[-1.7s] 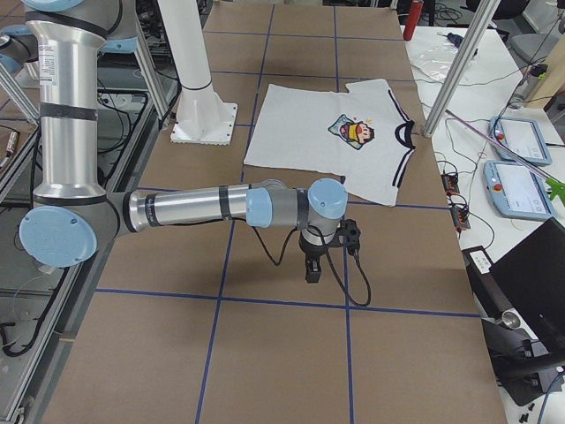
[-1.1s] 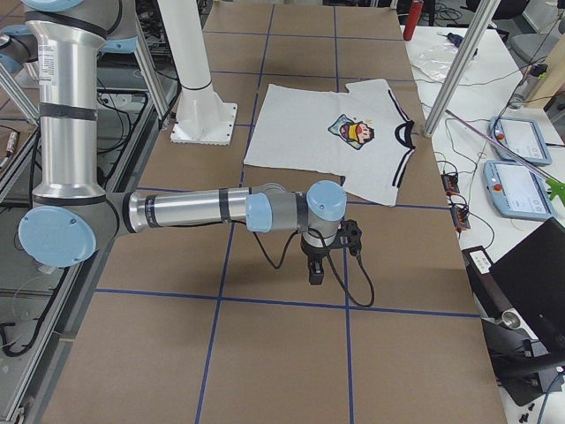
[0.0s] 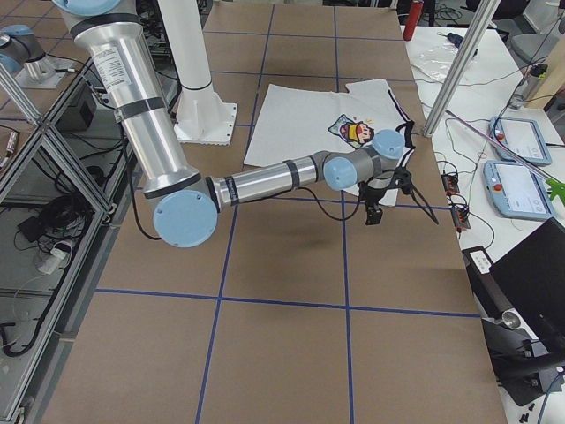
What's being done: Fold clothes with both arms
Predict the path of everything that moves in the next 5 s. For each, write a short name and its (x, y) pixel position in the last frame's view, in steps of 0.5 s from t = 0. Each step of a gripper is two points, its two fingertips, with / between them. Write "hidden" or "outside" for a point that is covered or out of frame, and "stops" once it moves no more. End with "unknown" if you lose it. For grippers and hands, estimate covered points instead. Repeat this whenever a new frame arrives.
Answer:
robot's right gripper: (362, 200)/(369, 222) (384, 190)/(389, 210) (392, 194)/(393, 212) (396, 195)/(394, 212) (395, 196)/(394, 210) (393, 200)/(392, 208) (393, 199)/(393, 199) (385, 169)/(385, 169) (383, 153)/(383, 153) (394, 155)/(394, 155) (396, 148)/(395, 155)

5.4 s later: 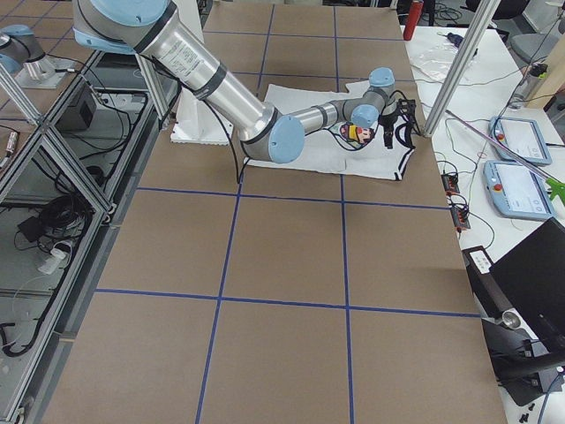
robot's left gripper: outside/(345, 4) (354, 25)/(352, 30) (366, 51)/(365, 57) (375, 66)/(376, 72) (379, 72)/(380, 78) (381, 76)/(382, 79) (381, 78)/(382, 81) (380, 80)/(381, 82) (382, 81)/(382, 81) (385, 86)/(385, 86) (382, 99)/(382, 99)
robot's right gripper: (391, 132)/(389, 149) (381, 138)/(378, 157) (382, 146)/(376, 168) (365, 159)/(358, 182) (357, 168)/(351, 192) stops

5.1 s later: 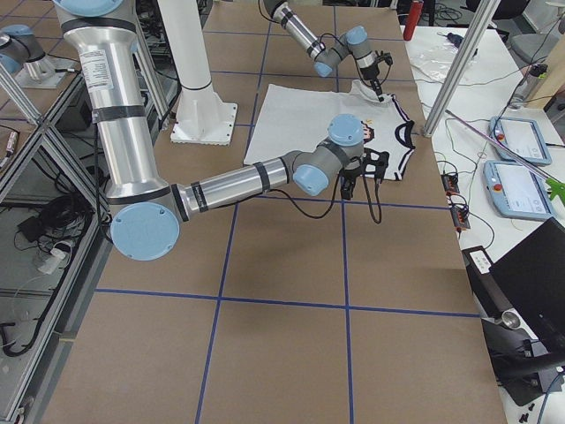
robot's left gripper: (382, 101)/(382, 101) (384, 104)/(385, 105) (380, 99)/(383, 104) (356, 88)/(358, 92) (326, 69)/(327, 71) (318, 64)/(319, 66) (317, 63)/(318, 65) (317, 62)/(318, 64) (315, 62)/(316, 63) (314, 61)/(315, 63) (298, 68)/(301, 71)
robot's right gripper: (357, 171)/(350, 195) (359, 171)/(352, 195) (354, 160)/(346, 184) (325, 150)/(316, 171) (285, 144)/(273, 161) (257, 147)/(244, 161) (251, 152)/(239, 165) (250, 155)/(242, 164) (249, 157)/(244, 162) (248, 157)/(248, 157) (246, 155)/(246, 155)

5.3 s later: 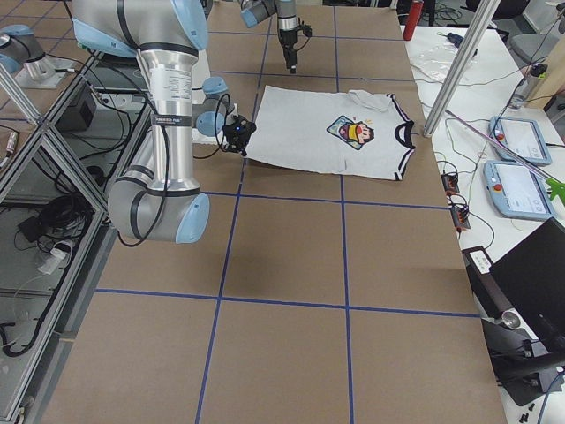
white printed T-shirt: (328, 132) (328, 132) (328, 132) (328, 132) (328, 132) (328, 132) (328, 132) (325, 131) (315, 129) (306, 127) (317, 129)
robot's left gripper: (289, 70)/(293, 74) (271, 75)/(276, 81) (262, 81)/(268, 87) (262, 84)/(267, 90) (263, 84)/(268, 91) (264, 85)/(268, 91) (266, 89)/(266, 89) (263, 80)/(263, 80) (245, 72)/(245, 72) (241, 69)/(241, 69) (272, 65)/(272, 65)
robot's right gripper: (245, 156)/(245, 156) (244, 156)/(244, 156) (244, 153)/(244, 154) (244, 153)/(244, 153) (244, 153)/(244, 153) (244, 153)/(244, 153) (244, 152)/(244, 152) (243, 151)/(243, 151) (229, 151)/(229, 152) (223, 144)/(223, 144) (254, 139)/(254, 139)

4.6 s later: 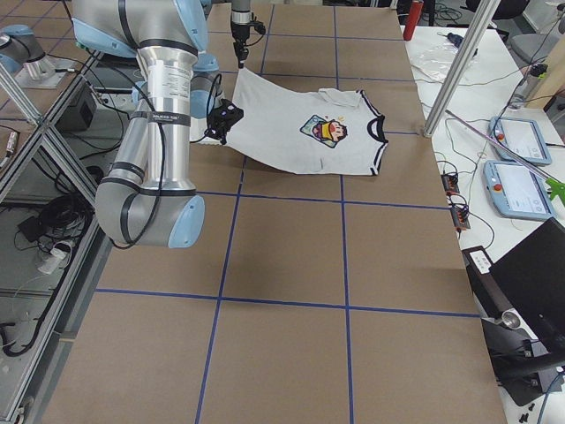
white printed T-shirt: (305, 127) (318, 129) (331, 131) (335, 131) stops
robot's left gripper: (242, 69)/(242, 69) (278, 65)/(278, 65) (317, 68)/(317, 68) (334, 68)/(334, 68) (345, 80)/(345, 80) (351, 84)/(351, 84) (353, 82)/(354, 83) (358, 77)/(358, 78) (353, 74)/(354, 74) (345, 66)/(346, 67) (344, 59)/(347, 62)
robot's right gripper: (225, 143)/(225, 143) (261, 138)/(261, 138) (307, 142)/(307, 143) (332, 146)/(332, 146) (351, 154)/(351, 154) (362, 161)/(362, 161) (367, 159)/(367, 160) (370, 145)/(363, 158) (335, 139)/(324, 155) (319, 147)/(304, 162) (316, 157)/(301, 170)

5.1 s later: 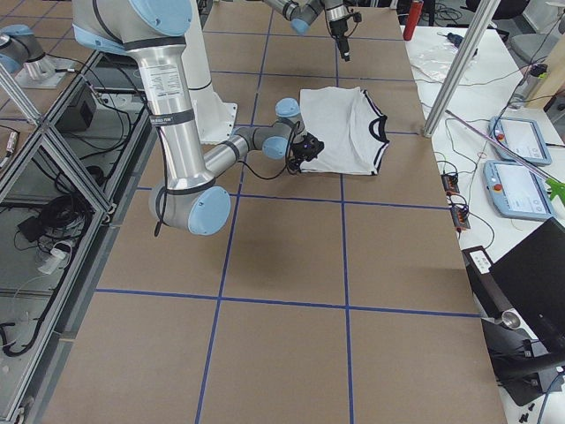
white printed T-shirt: (340, 131) (340, 131) (340, 131) (339, 132) (335, 133) (308, 140) (281, 147) (278, 148) stops
robot's left gripper: (344, 59)/(348, 62) (345, 58)/(348, 61) (346, 57)/(349, 60) (346, 56)/(350, 59) (346, 56)/(350, 59) (340, 55)/(344, 55) (315, 52)/(320, 49) (296, 63)/(303, 62) (284, 83)/(291, 87) (281, 92)/(288, 98) (278, 94)/(285, 101)
robot's right gripper: (315, 159)/(301, 172) (313, 163)/(300, 174) (309, 161)/(297, 172) (303, 166)/(301, 168) (297, 163)/(296, 164) (267, 154)/(267, 154) (217, 144)/(217, 144) (212, 139)/(203, 145) (270, 127)/(252, 139) (305, 133)/(288, 147) (307, 135)/(289, 148)

